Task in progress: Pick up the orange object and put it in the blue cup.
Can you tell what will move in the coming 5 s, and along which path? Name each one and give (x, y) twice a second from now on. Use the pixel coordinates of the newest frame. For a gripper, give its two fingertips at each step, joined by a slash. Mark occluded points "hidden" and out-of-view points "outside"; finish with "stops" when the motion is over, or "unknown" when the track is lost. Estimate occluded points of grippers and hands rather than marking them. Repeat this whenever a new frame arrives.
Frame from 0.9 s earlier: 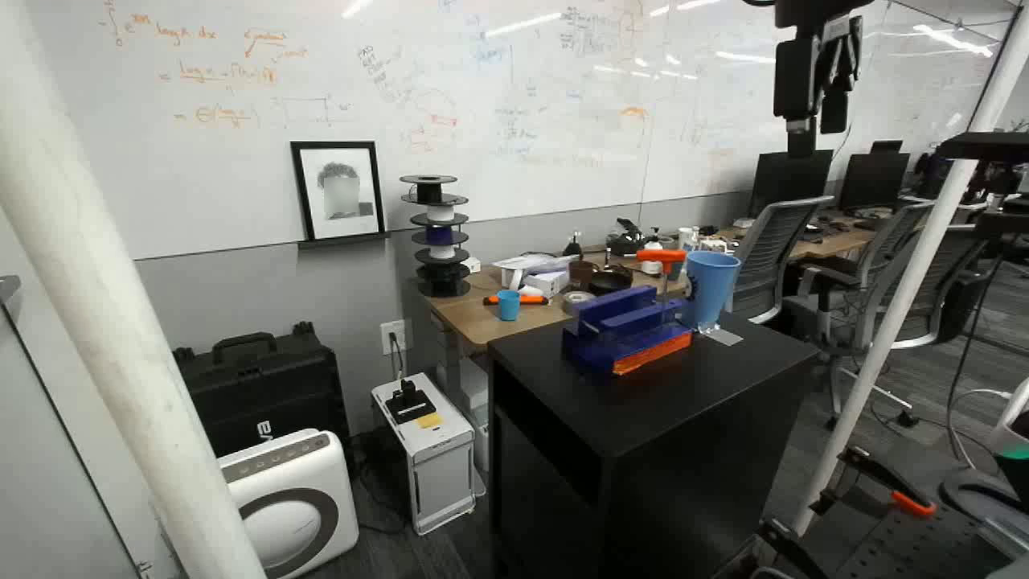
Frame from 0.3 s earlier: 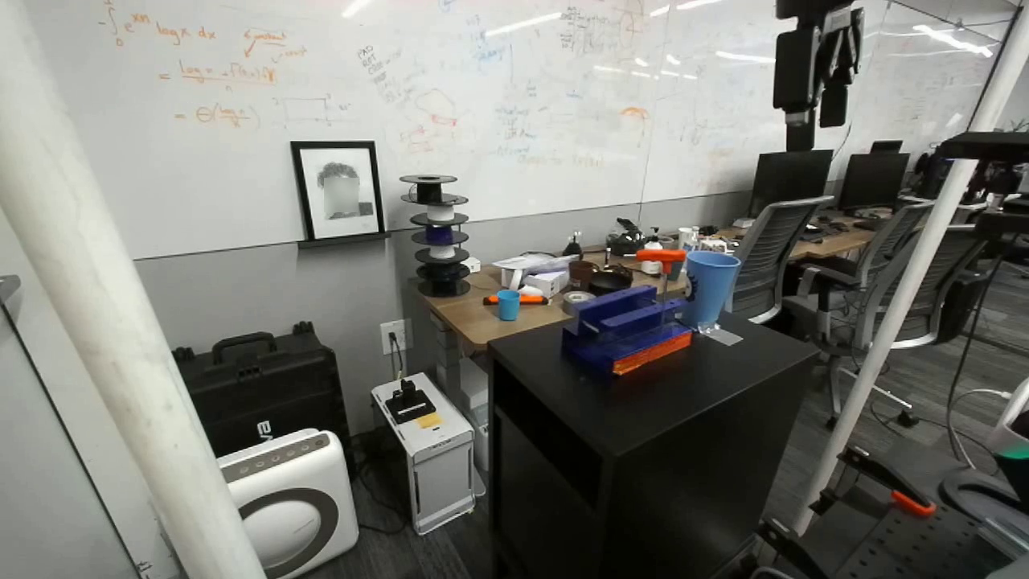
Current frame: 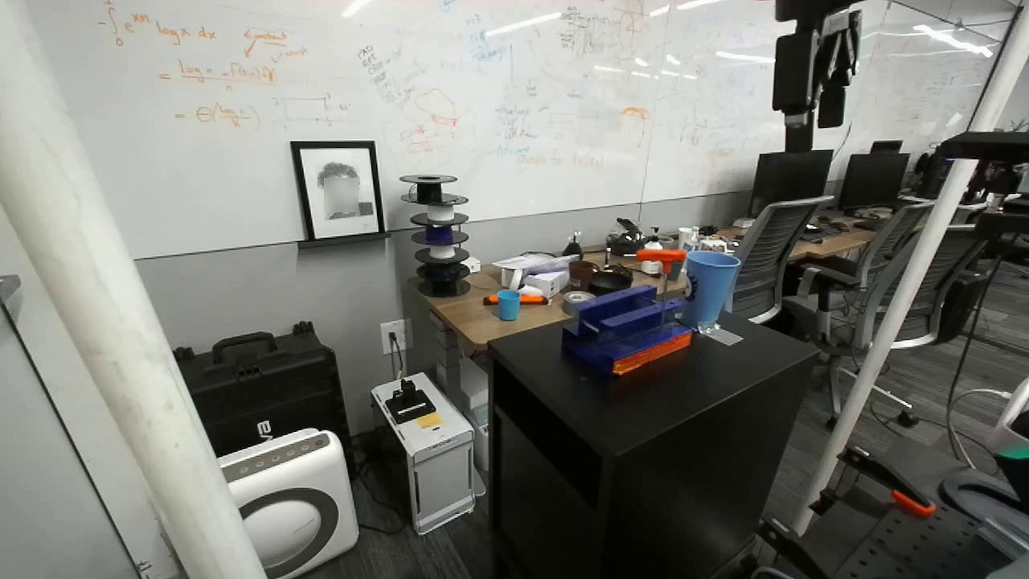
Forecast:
orange T-handle hex key: (662, 270) (662, 270) (662, 270) (662, 270) (662, 270) (662, 270) (663, 270) (667, 270) (672, 266) (669, 232) (666, 198)
gripper: (828, 127)/(798, 151) (797, 135)/(770, 150) (740, 175)/(715, 183) (679, 197)/(659, 203) (654, 227)/(640, 234) (660, 237)/(652, 248) (667, 252)/(661, 264) (680, 267)/(678, 273) (689, 265)/(688, 269) (689, 241)/(687, 245) (682, 198)/(681, 202)

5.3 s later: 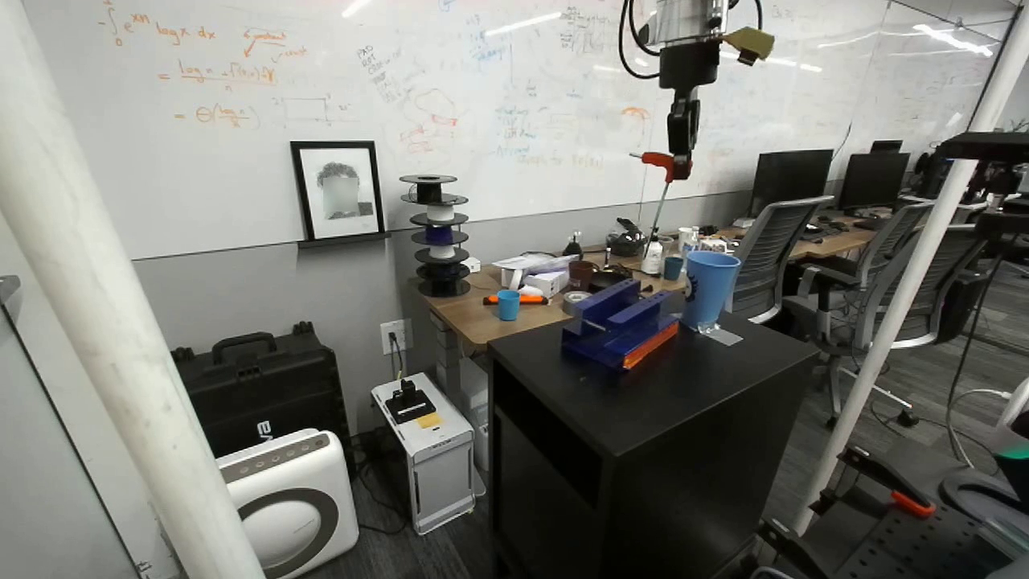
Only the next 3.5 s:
orange T-handle hex key: (664, 180) (700, 165) (734, 175) (742, 186) (723, 199) (703, 228) (691, 258) (690, 259)
gripper: (683, 178)/(681, 181) (724, 158)/(719, 161) (757, 178)/(750, 181) (767, 181)/(759, 185) (740, 192)/(731, 196) (729, 208)/(714, 213) (748, 205)/(711, 214) (778, 164)/(736, 172)

